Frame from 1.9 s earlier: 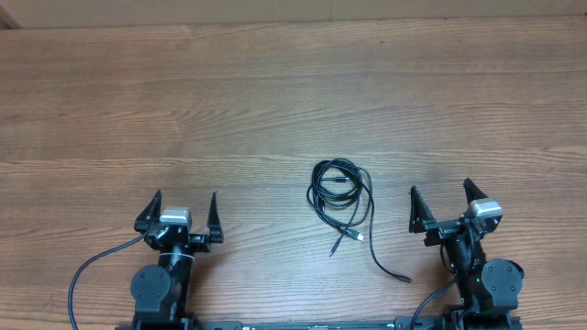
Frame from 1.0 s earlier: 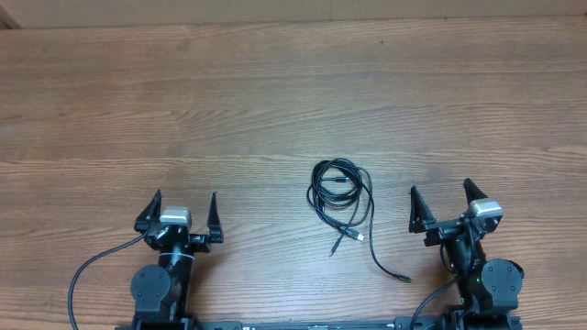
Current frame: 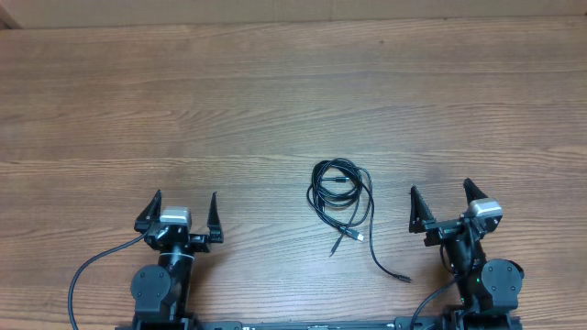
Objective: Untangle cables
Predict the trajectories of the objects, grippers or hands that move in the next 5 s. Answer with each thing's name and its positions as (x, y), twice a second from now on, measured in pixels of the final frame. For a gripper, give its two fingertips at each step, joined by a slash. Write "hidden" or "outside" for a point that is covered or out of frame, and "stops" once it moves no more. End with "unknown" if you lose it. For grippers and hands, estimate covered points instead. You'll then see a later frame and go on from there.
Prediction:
thick black USB cable: (335, 193) (335, 193) (335, 193) (335, 193) (335, 193) (335, 193) (335, 193) (331, 198) (324, 195) (320, 163) (312, 172)
thin black cable: (354, 208) (354, 208) (354, 208) (354, 208) (354, 208) (354, 208) (354, 208) (347, 215) (338, 217) (327, 189) (319, 195)
robot's left gripper: (163, 192)/(212, 195) (163, 192)/(213, 195) (159, 205)/(211, 208) (217, 184)/(259, 198) (288, 183)/(324, 202) (292, 174)/(330, 182) (291, 171)/(329, 175) (310, 180)/(310, 180) (311, 169)/(312, 169) (306, 143)/(307, 143) (303, 141)/(303, 141)

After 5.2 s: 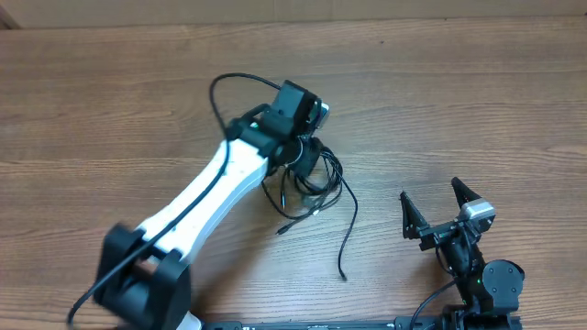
thick black USB cable: (309, 176) (326, 199) (331, 204) (334, 206) (338, 210) (337, 209) (333, 208) (331, 193) (335, 157) (344, 150) (352, 156)
thin black cable: (316, 197) (320, 221) (327, 225) (331, 226) (334, 227) (333, 228) (331, 231) (329, 217) (333, 180) (342, 173) (351, 180)
robot's left gripper: (305, 153)/(306, 153) (313, 176)/(314, 177) (312, 188)/(334, 199) (312, 187)/(324, 194) (314, 178)/(344, 202) (312, 171)/(341, 200) (322, 183)/(329, 190) (324, 188)/(324, 188) (329, 122)/(329, 122) (335, 139)/(335, 139) (339, 135)/(339, 135)
robot's right gripper: (405, 193)/(451, 180) (405, 194)/(450, 180) (405, 194)/(450, 180) (405, 194)/(450, 180) (405, 194)/(450, 180) (405, 194)/(450, 180) (405, 194)/(450, 180) (405, 194)/(450, 180) (402, 201)/(437, 191) (379, 165)/(396, 154) (376, 161)/(398, 151)

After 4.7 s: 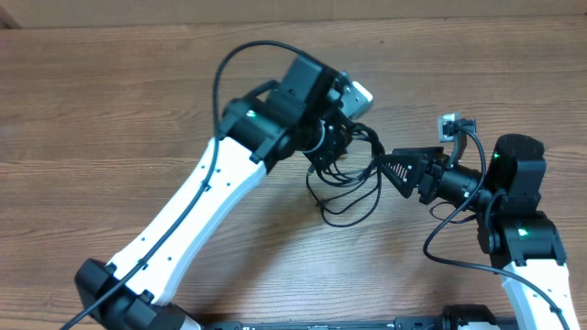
thick black USB cable: (348, 158) (355, 156) (355, 158) (344, 145) (335, 130) (307, 136) (287, 144) (345, 134) (360, 137) (372, 136) (378, 126)
thin black cable: (346, 182) (354, 179) (353, 183) (345, 170) (337, 155) (305, 158) (281, 162) (340, 144) (354, 145) (367, 142) (377, 133)
robot's left gripper: (341, 140)/(341, 140) (346, 139)/(347, 139) (348, 139)/(348, 139) (305, 124)/(305, 124) (277, 119)/(277, 119) (256, 120)/(256, 120) (289, 104)/(289, 104) (342, 107)/(342, 107) (369, 109)/(369, 109) (381, 114)/(381, 114) (350, 79)/(350, 79)
robot's right gripper: (377, 159)/(392, 153) (378, 158)/(398, 150) (381, 159)/(384, 157) (382, 153)/(382, 153) (388, 147)/(388, 147) (393, 140)/(403, 146) (387, 137)/(410, 148) (373, 156)/(393, 149) (371, 160)/(389, 150) (375, 158)/(388, 150) (373, 164)/(388, 164)

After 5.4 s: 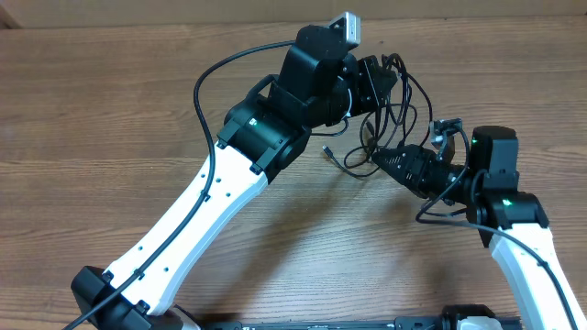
thick black USB cable: (383, 119) (381, 122) (379, 130) (369, 127) (325, 102) (304, 100) (326, 112) (348, 124) (365, 135) (367, 143) (366, 143)
thin black cable: (386, 126) (384, 129) (386, 135) (380, 135) (342, 121) (327, 120) (342, 129) (356, 138) (367, 146) (368, 153) (368, 154)
robot's left gripper: (393, 77)/(393, 77) (386, 81)/(386, 81) (398, 83)/(398, 83) (378, 59)/(378, 59) (288, 19)/(289, 19) (248, 18)/(248, 18) (256, 24)/(256, 24) (364, 85)/(364, 85) (365, 97)/(365, 97) (374, 117)/(374, 117) (396, 116)/(396, 116)
robot's right gripper: (375, 158)/(388, 167) (377, 160)/(387, 169) (375, 152)/(384, 161) (388, 183)/(398, 190) (391, 184)/(401, 191) (395, 187)/(407, 194) (392, 178)/(408, 188) (380, 161)/(392, 170) (381, 165)/(395, 174) (390, 164)/(404, 173) (388, 158)/(418, 179)

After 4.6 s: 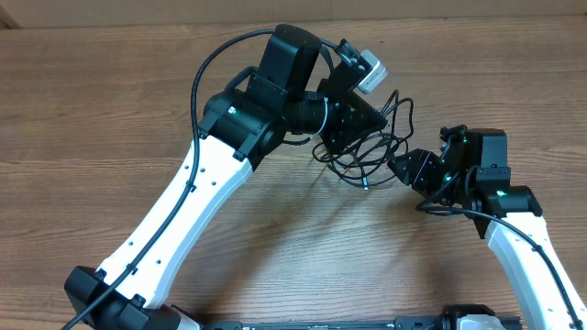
thick black USB cable: (367, 145) (366, 142) (364, 139) (360, 137) (360, 137) (360, 137) (357, 140) (353, 143) (353, 152) (345, 155) (346, 156)
thin black cable: (369, 154) (368, 154) (365, 154) (363, 153) (363, 153) (363, 153) (362, 156) (359, 158) (360, 165) (353, 170) (353, 170)
robot's left gripper: (381, 122)/(381, 122) (394, 113)/(394, 113) (380, 112)/(380, 112) (372, 106)/(373, 106) (369, 103)/(369, 103) (369, 104)/(369, 104) (365, 111)/(365, 111) (358, 116)/(358, 116) (372, 134)/(372, 134) (327, 129)/(328, 129) (337, 129)/(338, 129)
robot's right gripper: (391, 164)/(404, 173) (388, 157)/(418, 178) stops

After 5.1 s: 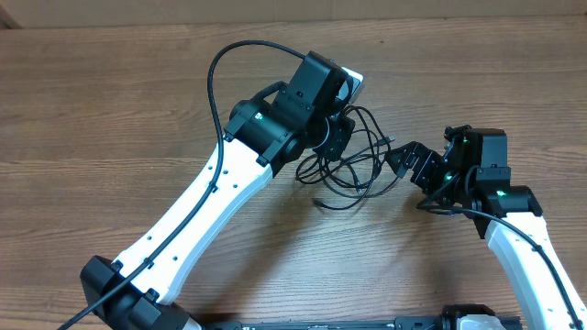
thick black USB cable: (346, 156) (345, 157) (342, 159) (340, 156) (337, 150) (339, 152) (337, 153) (315, 150) (309, 138) (310, 165) (314, 167)
thin black cable: (353, 171) (352, 171) (348, 175) (346, 172) (345, 166) (346, 171) (344, 169) (324, 163) (316, 150) (320, 153) (334, 122)
robot's left gripper: (338, 129)/(338, 129) (338, 129)/(338, 129) (336, 132)/(336, 132) (339, 129)/(339, 129) (350, 113)/(350, 113) (355, 111)/(355, 111) (333, 113)/(333, 113) (287, 106)/(287, 106) (303, 92)/(303, 92) (285, 96)/(304, 100) (246, 116)/(288, 119)
robot's right gripper: (388, 157)/(418, 178) (388, 157)/(418, 178) (388, 157)/(418, 178) (388, 155)/(419, 175) (373, 159)/(399, 172) (350, 164)/(366, 168) (363, 157)/(363, 157) (358, 141)/(376, 150) (340, 130)/(357, 123) (337, 124)/(337, 124) (384, 35)/(384, 35)

